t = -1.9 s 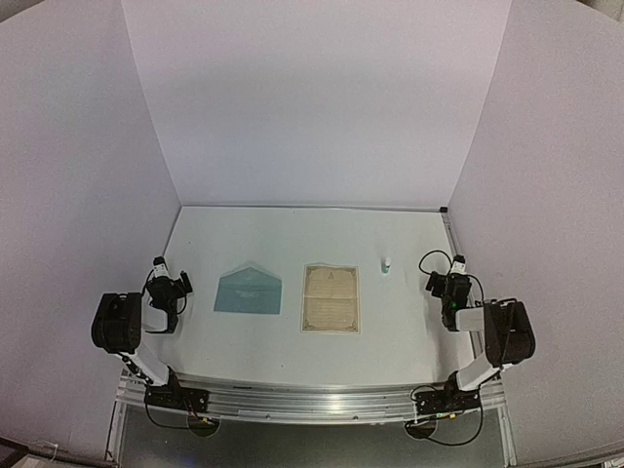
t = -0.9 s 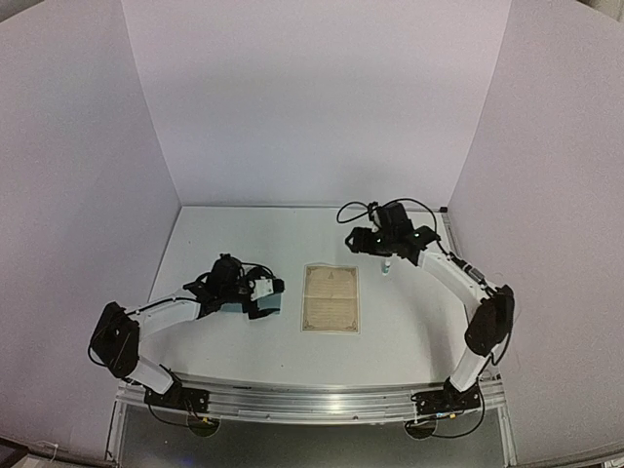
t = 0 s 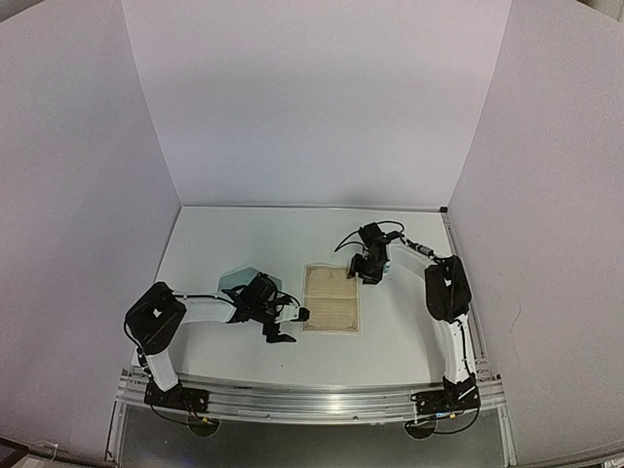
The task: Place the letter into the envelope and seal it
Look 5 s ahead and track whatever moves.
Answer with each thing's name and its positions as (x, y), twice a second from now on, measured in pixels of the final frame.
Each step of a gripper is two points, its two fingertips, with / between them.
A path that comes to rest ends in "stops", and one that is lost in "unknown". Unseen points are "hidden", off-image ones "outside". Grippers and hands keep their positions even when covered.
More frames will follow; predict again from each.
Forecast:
beige letter sheet: (331, 298) (331, 298) (328, 300) (324, 302) (322, 305) (319, 304) (315, 305) (314, 306) (318, 305) (322, 297) (316, 282)
left gripper: (296, 340)/(292, 318) (300, 340)/(294, 319) (302, 337)/(297, 319) (302, 335)/(297, 317) (296, 321)/(291, 301) (293, 291)/(287, 270) (295, 278)/(291, 255) (300, 279)/(297, 261) (300, 280)/(299, 270) (293, 277)/(292, 274) (285, 262)/(284, 259)
right gripper: (347, 279)/(357, 268) (346, 280)/(355, 269) (344, 278)/(351, 271) (343, 281)/(347, 277) (343, 282)/(345, 280) (333, 276)/(334, 274) (322, 276)/(323, 274) (320, 277)/(321, 274) (320, 276)/(321, 273) (320, 274)/(323, 270) (327, 275)/(336, 264)

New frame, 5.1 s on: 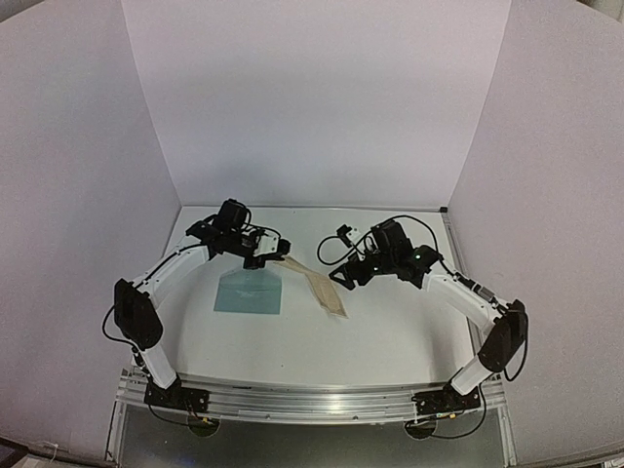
beige letter sheet: (316, 282) (315, 276) (314, 270) (312, 266) (305, 271) (303, 274) (302, 271) (300, 264) (297, 256) (285, 249) (283, 263)
left gripper: (285, 260)/(284, 257) (283, 270)/(282, 259) (281, 280)/(281, 262) (279, 284)/(279, 259) (276, 266)/(272, 240) (280, 266)/(276, 252) (281, 265)/(279, 260) (281, 261)/(280, 258) (280, 255)/(279, 253) (281, 252)/(280, 249) (283, 263)/(282, 260)
right gripper: (329, 276)/(339, 263) (329, 272)/(336, 263) (329, 268)/(334, 263) (329, 264)/(331, 261) (328, 256)/(329, 253) (323, 257)/(324, 254) (320, 256)/(321, 253) (322, 256)/(326, 251) (328, 260)/(339, 253) (306, 277)/(325, 263) (282, 273)/(303, 260)

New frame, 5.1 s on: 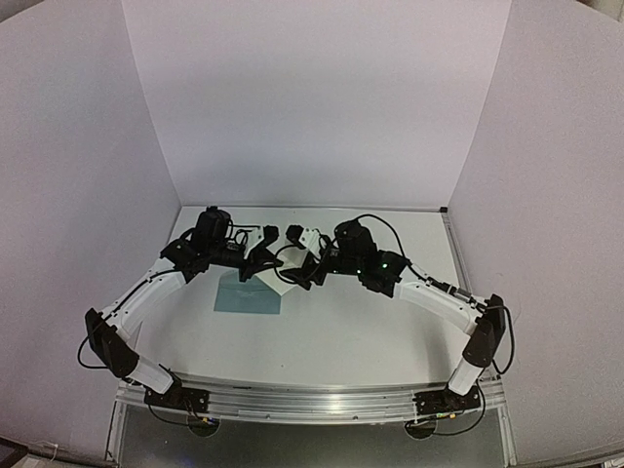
beige letter sheet: (283, 265) (282, 269) (283, 269) (285, 272) (281, 272) (283, 272) (284, 269) (287, 267) (296, 268) (305, 268) (303, 270)
left gripper: (284, 264)/(283, 261) (284, 266)/(283, 264) (283, 269)/(280, 260) (280, 274)/(273, 248) (276, 282)/(272, 257) (278, 270)/(277, 267) (276, 266)/(273, 261) (275, 266)/(266, 252) (257, 272)/(252, 259) (238, 278)/(237, 265) (239, 282)/(239, 275)
right gripper: (279, 272)/(300, 259) (280, 272)/(292, 264) (283, 273)/(286, 270) (289, 274)/(290, 271) (288, 277)/(289, 275) (286, 276)/(288, 272) (284, 279)/(294, 260) (285, 268)/(287, 265) (295, 269)/(297, 266) (305, 270)/(306, 267) (303, 273)/(304, 270)

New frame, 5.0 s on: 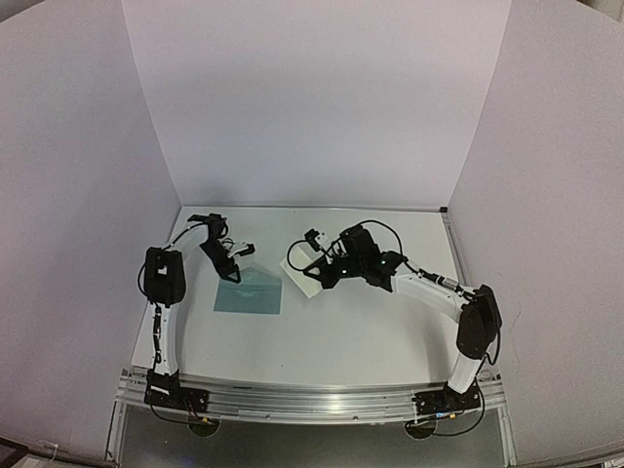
beige letter sheet: (303, 270) (300, 270) (292, 264) (297, 265) (303, 265) (300, 259) (297, 257) (296, 260) (294, 261) (294, 262) (289, 265)
teal envelope: (249, 292) (254, 289) (255, 271) (262, 268) (270, 265) (273, 257) (274, 256) (276, 262) (278, 263) stops
left gripper: (239, 283)/(239, 276) (238, 279)/(239, 276) (241, 261)/(242, 258) (248, 260)/(249, 257) (256, 258)/(257, 255) (260, 257)/(261, 254) (262, 258)/(263, 255) (263, 259)/(264, 256) (265, 260)/(266, 257) (268, 261)/(269, 258) (271, 264)/(272, 261)
right gripper: (303, 273)/(304, 270) (300, 272)/(301, 269) (293, 265)/(293, 262) (297, 267)/(298, 264) (302, 270)/(303, 267) (300, 266)/(301, 263) (298, 263)/(299, 260) (297, 260)/(298, 258) (296, 261)/(297, 258) (295, 265)/(296, 262) (286, 267)/(287, 264)

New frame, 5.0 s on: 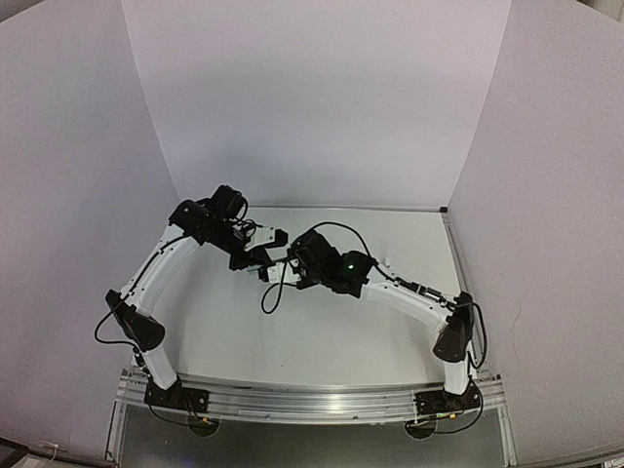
beige letter sheet: (289, 265) (289, 267) (288, 270) (285, 271) (283, 272) (284, 275) (283, 279) (281, 279) (279, 277) (274, 278) (274, 285)
teal envelope: (282, 261) (282, 265) (279, 269) (275, 271) (270, 272) (269, 277) (269, 281) (269, 278) (268, 275) (264, 275) (266, 282)
right gripper: (286, 267)/(287, 264) (285, 269)/(286, 266) (286, 272)/(287, 269) (281, 276)/(284, 268) (276, 283)/(281, 265) (277, 287)/(283, 268) (279, 283)/(283, 271) (279, 282)/(280, 273) (276, 280)/(278, 272) (271, 283)/(273, 273) (273, 290)/(278, 271)

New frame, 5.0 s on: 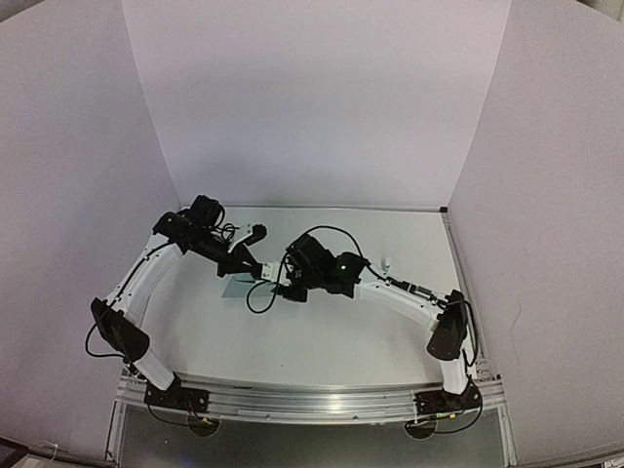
beige letter sheet: (274, 285) (274, 287) (276, 289) (279, 288) (283, 290) (291, 316) (295, 317) stops
teal envelope: (266, 282) (266, 284) (269, 284) (273, 282) (281, 281) (286, 307) stops
left gripper: (260, 270)/(261, 267) (260, 270)/(261, 267) (262, 268)/(262, 265) (263, 265)/(263, 260) (263, 267)/(253, 247) (248, 259)/(230, 238) stops
right gripper: (271, 291)/(276, 271) (298, 283)/(314, 268) (302, 296)/(318, 275) (294, 287)/(308, 275) (301, 288)/(303, 285) (303, 308)/(304, 305) (306, 309)/(307, 305) (309, 308)/(310, 304) (310, 305)/(312, 298) (319, 288)/(320, 275) (338, 261)/(333, 242)

